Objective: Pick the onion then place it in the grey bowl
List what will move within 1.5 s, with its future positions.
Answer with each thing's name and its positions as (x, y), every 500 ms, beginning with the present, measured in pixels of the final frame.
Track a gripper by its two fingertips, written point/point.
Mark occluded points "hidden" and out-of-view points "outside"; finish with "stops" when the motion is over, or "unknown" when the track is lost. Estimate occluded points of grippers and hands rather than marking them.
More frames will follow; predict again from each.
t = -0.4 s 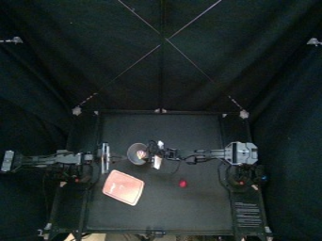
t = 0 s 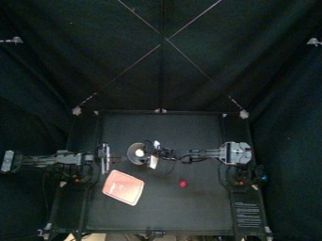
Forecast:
right gripper: (138, 148)/(136, 161) (150, 149)/(149, 161) (168, 149)/(169, 161) (176, 149)/(176, 161)

